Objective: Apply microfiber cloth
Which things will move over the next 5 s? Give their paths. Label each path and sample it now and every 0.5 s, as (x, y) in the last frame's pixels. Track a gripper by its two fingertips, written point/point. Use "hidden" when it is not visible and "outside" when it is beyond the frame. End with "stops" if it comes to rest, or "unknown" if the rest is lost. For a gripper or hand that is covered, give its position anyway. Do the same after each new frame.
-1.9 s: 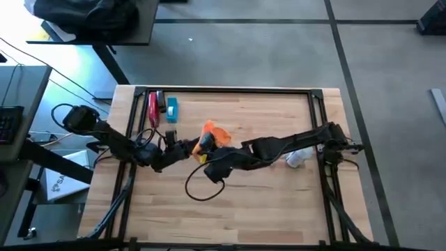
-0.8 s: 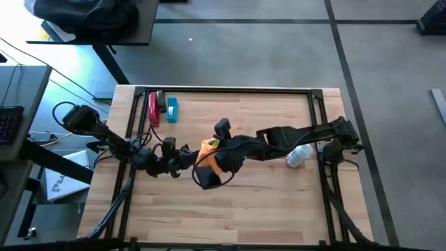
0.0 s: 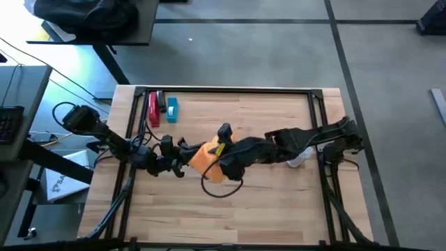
orange microfiber cloth: (210, 158) (207, 170) (207, 165) (208, 163) (226, 179) (225, 190) (217, 188) (217, 179) (219, 168) (222, 158) (215, 160)
black smartphone: hidden (204, 165) hidden hidden (184, 158) (182, 161) (180, 161) (178, 161) (177, 162) (176, 162) (161, 163)
left gripper: (206, 146)/(206, 151) (208, 148)/(206, 152) (206, 149)/(205, 154) (205, 149)/(203, 153) (185, 146)/(183, 150) (184, 147)/(182, 152) (183, 148)/(182, 152) (181, 149)/(179, 153) (179, 150)/(177, 154) (177, 151)/(175, 155) (166, 152)/(163, 153)
right gripper: (208, 152)/(210, 156) (206, 165)/(208, 169) (206, 163)/(208, 167) (207, 161)/(209, 165) (226, 175)/(228, 179) (223, 187)/(224, 191) (215, 186)/(217, 190) (218, 175)/(220, 179) (224, 162)/(225, 166) (229, 150)/(230, 153) (223, 153)/(224, 156)

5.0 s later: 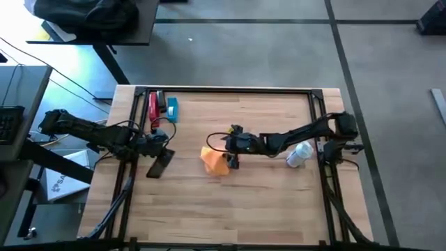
black smartphone: (161, 163) (158, 162) (156, 162) (156, 161) (155, 158) (155, 155) (162, 154) stops
left gripper: (166, 152)/(163, 153) (164, 152)/(160, 153) (162, 152)/(158, 152) (162, 151)/(158, 151) (161, 149)/(155, 147) (160, 146)/(151, 144) (158, 137)/(148, 142) (162, 127)/(161, 132) (168, 129)/(169, 134) (168, 125)/(169, 129) (169, 127)/(169, 130)
right gripper: (223, 153)/(224, 156) (221, 150)/(222, 153) (220, 147)/(222, 151) (226, 147)/(227, 153) (225, 148)/(227, 159) (224, 150)/(227, 166) (226, 142)/(227, 160) (244, 135)/(241, 150) (261, 156)/(264, 169) (286, 177)/(284, 196) (290, 170)/(291, 185)

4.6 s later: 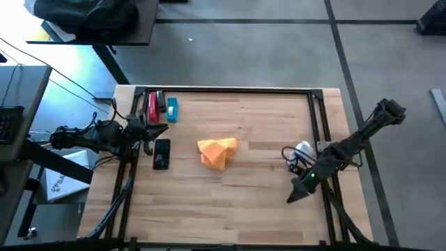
spray bottle with white cap: (299, 155) (297, 150) (296, 146) (294, 144) (291, 143) (287, 143) (282, 144) (278, 143) stops
left gripper: (168, 124)/(169, 128) (169, 128)/(170, 131) (171, 131)/(171, 134) (172, 135)/(172, 138) (173, 139)/(173, 142) (174, 143)/(174, 146) (175, 146)/(175, 149) (175, 144)/(175, 147) (176, 141)/(176, 144) (176, 142)/(176, 145) (176, 145)/(176, 148)
right gripper: (291, 181)/(287, 202) (289, 167)/(292, 181) (288, 154)/(298, 160) (286, 146)/(298, 148) (286, 142)/(286, 152) (284, 141)/(277, 157) (283, 145)/(275, 164) (284, 145)/(274, 166) (283, 143)/(273, 164) (282, 144)/(272, 162) (276, 143)/(270, 151)

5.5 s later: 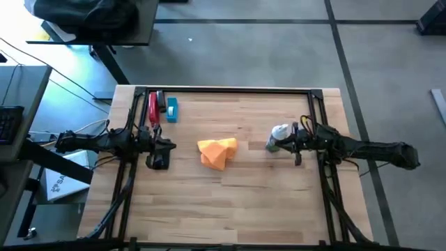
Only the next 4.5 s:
right gripper: (277, 141)/(275, 144) (279, 148)/(278, 151) (282, 151)/(282, 153) stops

